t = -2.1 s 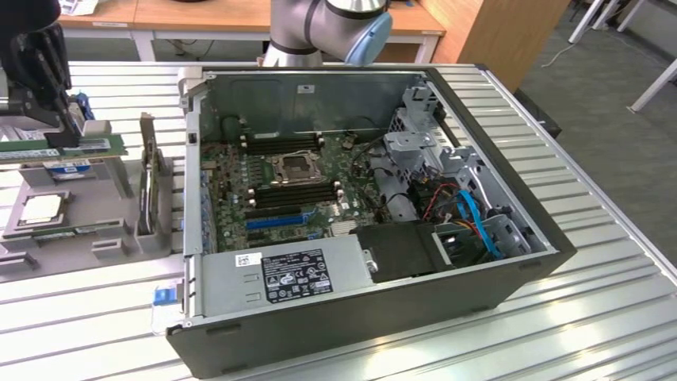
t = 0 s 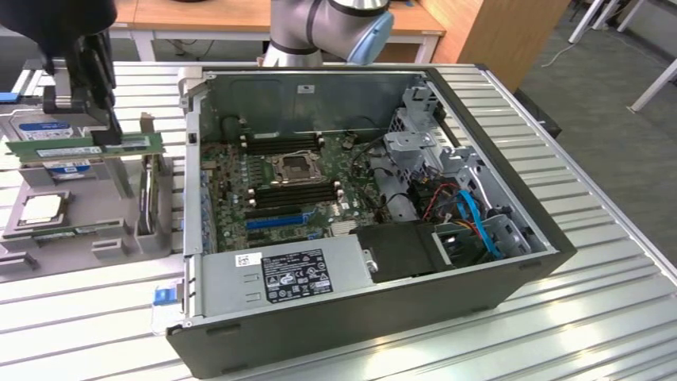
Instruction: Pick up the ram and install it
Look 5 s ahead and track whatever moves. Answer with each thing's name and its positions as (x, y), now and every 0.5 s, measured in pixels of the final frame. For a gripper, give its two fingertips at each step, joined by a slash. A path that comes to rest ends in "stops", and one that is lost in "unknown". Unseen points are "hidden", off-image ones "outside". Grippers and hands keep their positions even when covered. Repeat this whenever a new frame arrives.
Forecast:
green RAM stick: (86, 147) (96, 147) (106, 146) (116, 145) (126, 145) (136, 144) (146, 144) (155, 143) (165, 143) (174, 142) (184, 141)
black robot gripper: (107, 145)/(109, 142) (117, 144)/(119, 141) (127, 144)/(129, 141) (137, 143)/(139, 140) (146, 143)/(149, 139) (156, 142)/(158, 139) (166, 141)/(167, 138) (176, 141)/(177, 138) (185, 140)/(187, 137) (195, 140)/(196, 137) (204, 139)/(205, 136)

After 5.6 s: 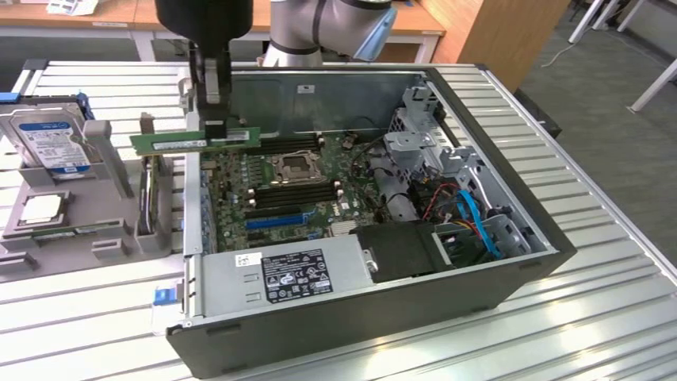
green RAM stick: (196, 141) (204, 140) (213, 140) (221, 140) (230, 139) (240, 138) (250, 138) (257, 138) (264, 138) (271, 138) (278, 138)
black robot gripper: (216, 139)/(217, 135) (225, 138)/(226, 135) (233, 138)/(234, 135) (242, 138)/(243, 134) (250, 137)/(251, 134) (260, 136)/(260, 133) (270, 135)/(270, 132) (277, 135)/(277, 132) (285, 135)/(285, 132) (292, 134)/(292, 131) (299, 134)/(299, 131)

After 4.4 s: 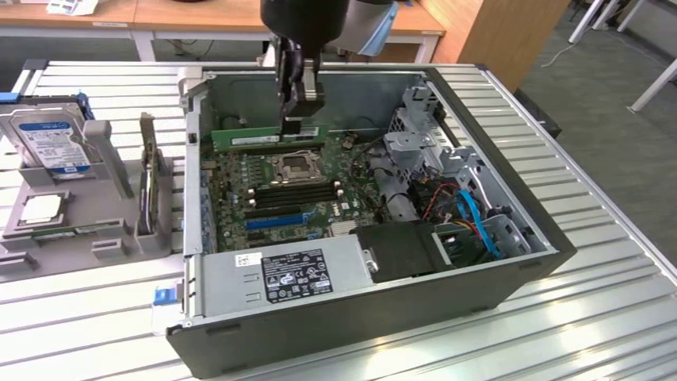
green RAM stick: (270, 138) (277, 138) (283, 137) (285, 137) (289, 137) (292, 136) (295, 136) (295, 134) (294, 132) stops
black robot gripper: (291, 134)/(291, 131) (298, 134)/(298, 131) (304, 133)/(304, 130) (306, 133)/(305, 130) (309, 133)/(308, 130) (312, 133)/(311, 130) (316, 132)/(315, 129) (316, 131)/(315, 127) (315, 129)/(314, 125) stops

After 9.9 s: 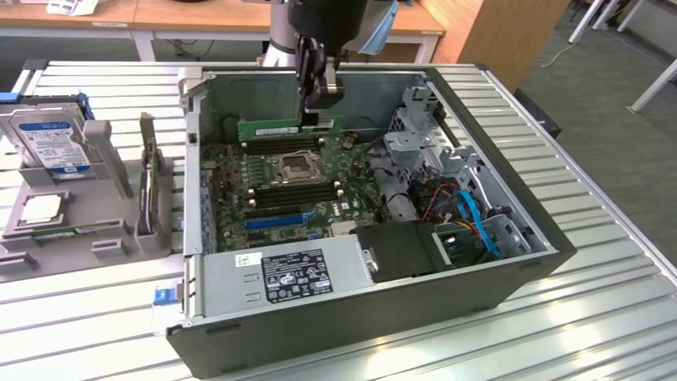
green RAM stick: (291, 129) (291, 131) (291, 132) (290, 134) (292, 134) (295, 134) (298, 134) (300, 134) stops
black robot gripper: (310, 126)/(309, 123) (309, 127)/(308, 124) (309, 129)/(308, 126) (309, 131)/(308, 128) (312, 131)/(310, 128) (314, 131)/(313, 128) (317, 131)/(316, 128) (319, 131)/(318, 128) (322, 131)/(321, 128) stops

